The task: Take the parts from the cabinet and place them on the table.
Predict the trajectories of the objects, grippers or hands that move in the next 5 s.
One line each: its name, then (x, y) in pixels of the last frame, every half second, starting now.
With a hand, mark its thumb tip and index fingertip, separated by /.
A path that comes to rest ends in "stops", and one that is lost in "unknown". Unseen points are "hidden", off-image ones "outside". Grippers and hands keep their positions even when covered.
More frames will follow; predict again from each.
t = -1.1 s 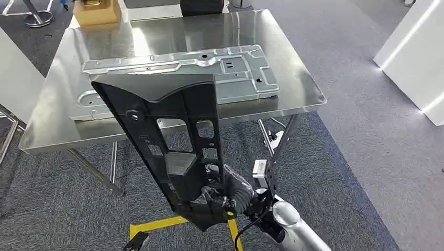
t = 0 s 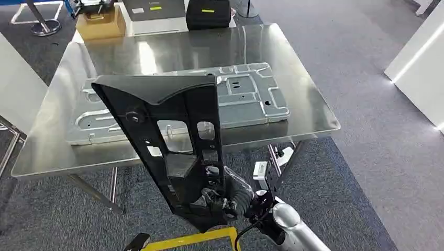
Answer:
black plastic license plate holder: (176, 143) (178, 146) (184, 116) (195, 47) (191, 37) (182, 73) (184, 86) (177, 111) (176, 126) (177, 127) (185, 125)
right robot hand: (205, 191)/(211, 171) (207, 194)/(213, 173) (212, 170)/(219, 148) (225, 111)/(230, 86) (230, 60)/(230, 44) (201, 90)/(196, 74) (197, 100)/(193, 85) (195, 118)/(190, 105) (193, 130)/(187, 117) (195, 128)/(188, 110) (201, 125)/(193, 106)

